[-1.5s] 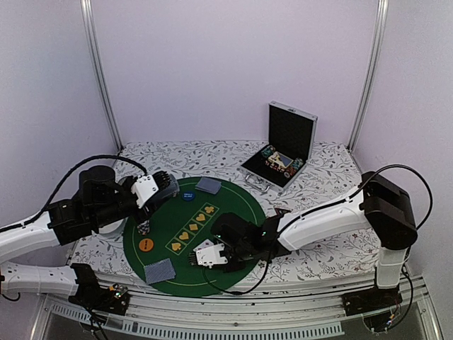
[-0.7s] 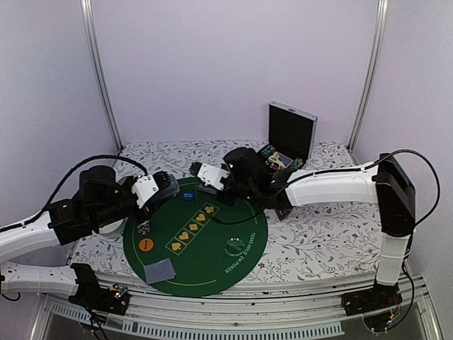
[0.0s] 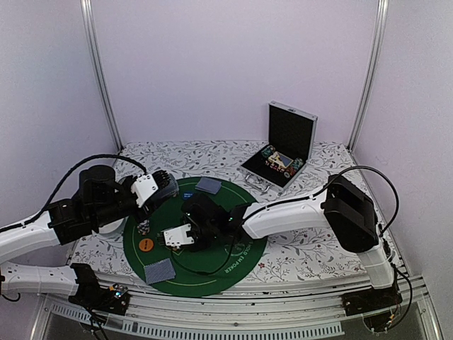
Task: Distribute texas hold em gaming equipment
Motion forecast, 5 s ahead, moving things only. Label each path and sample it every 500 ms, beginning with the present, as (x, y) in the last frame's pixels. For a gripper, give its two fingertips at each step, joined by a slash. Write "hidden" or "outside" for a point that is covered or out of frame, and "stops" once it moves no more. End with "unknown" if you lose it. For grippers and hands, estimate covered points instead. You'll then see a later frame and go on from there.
robot's right gripper: (180, 236)/(179, 235) (184, 252)/(184, 251) (178, 254)/(178, 253) (177, 253)/(177, 253) (181, 259)/(177, 249) (191, 265)/(184, 230) (200, 178)/(206, 162) (165, 188)/(174, 179) (164, 190)/(175, 181) (170, 188)/(179, 178) (175, 186)/(176, 185)

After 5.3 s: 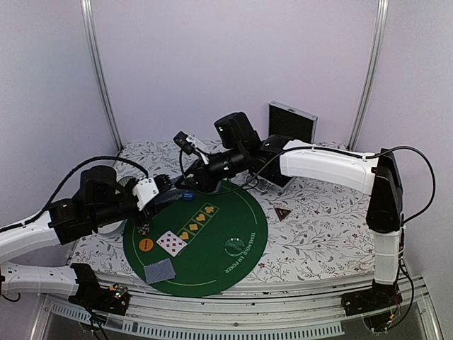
blue-backed card deck: (166, 195) (166, 195) (166, 194) (166, 192) (166, 190) (165, 188) stops
red court card: (170, 193) (173, 189) (175, 186) (181, 180) (202, 163) (202, 189) (195, 223) (191, 226) (187, 229) (184, 231) (183, 231)
robot's right gripper: (178, 185)/(179, 184) (179, 183)/(181, 181) (181, 181)/(182, 180) (190, 173)/(191, 172) (221, 138)/(222, 138) (203, 210)/(203, 210) (207, 234)/(207, 233) (198, 234)/(198, 233) (195, 237)/(194, 236) (190, 240)/(189, 239) (190, 242)/(187, 237)

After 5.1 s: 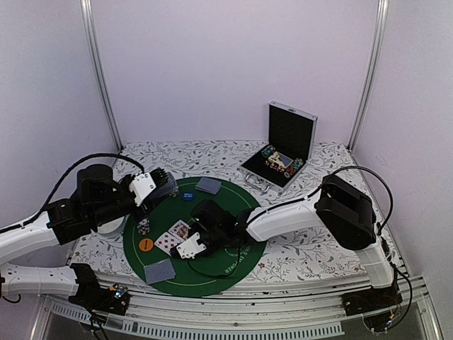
hearts number card: hidden hidden hidden hidden hidden hidden (168, 190) (177, 177) (198, 152) (196, 183) (191, 218)
robot's right gripper: (191, 243)/(188, 237) (202, 253)/(193, 231) (205, 173)/(218, 143) (174, 178)/(182, 165) (165, 187)/(175, 176) (172, 182)/(181, 172) (175, 181)/(176, 180) (185, 172)/(185, 172) (207, 145)/(208, 145) (200, 190)/(200, 189) (199, 223)/(199, 222)

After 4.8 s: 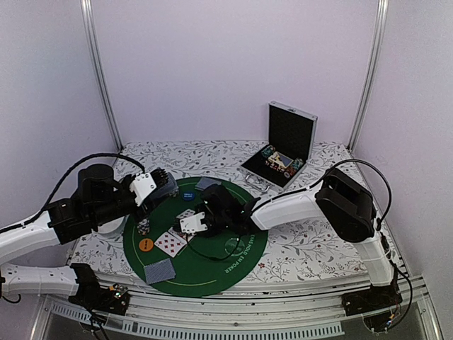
blue-backed playing card: hidden hidden hidden hidden hidden hidden hidden (166, 192) (170, 189) (176, 186) (190, 190)
robot's right gripper: (194, 218)/(194, 217) (200, 225)/(200, 224) (200, 228)/(199, 225) (206, 233)/(201, 221) (200, 174)/(211, 145) (174, 183)/(182, 170) (164, 186)/(174, 176) (172, 183)/(176, 179) (177, 181)/(177, 180) (181, 174)/(181, 174) (197, 150)/(197, 150)

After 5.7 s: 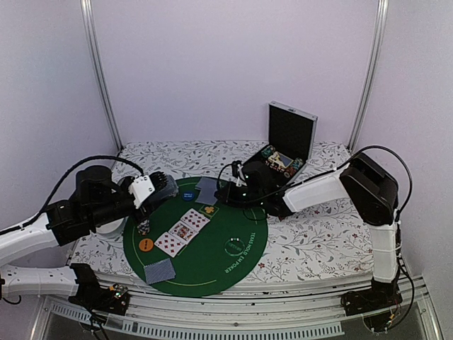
blue-backed playing card: (208, 196) (207, 205) stops
robot's right gripper: (217, 194)/(217, 194) (215, 206)/(216, 206) (213, 207)/(215, 208) (215, 206)/(221, 210) (200, 171)/(217, 166) (168, 190)/(176, 174) (161, 193)/(172, 182) (170, 191)/(176, 184) (162, 181)/(173, 174) (162, 191)/(173, 181) (165, 192)/(180, 180)

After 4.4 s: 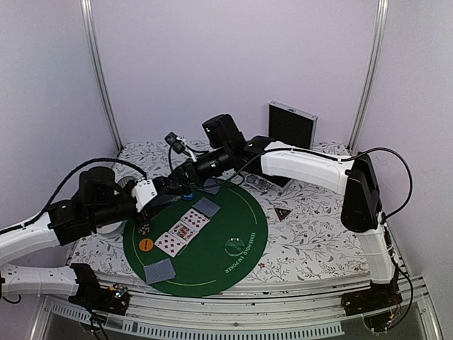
blue-backed playing card: hidden hidden (166, 196) (170, 191) (182, 179) (201, 162) (217, 152) (218, 177) (220, 194) (221, 197) (222, 198)
robot's right gripper: (161, 190)/(172, 180) (164, 191)/(178, 179) (170, 188)/(185, 174) (176, 183)/(177, 182) (189, 170)/(189, 169) (227, 148)/(227, 148) (224, 150)/(225, 150) (224, 192)/(224, 193) (228, 195)/(228, 195) (226, 191)/(228, 193) (222, 186)/(235, 199)

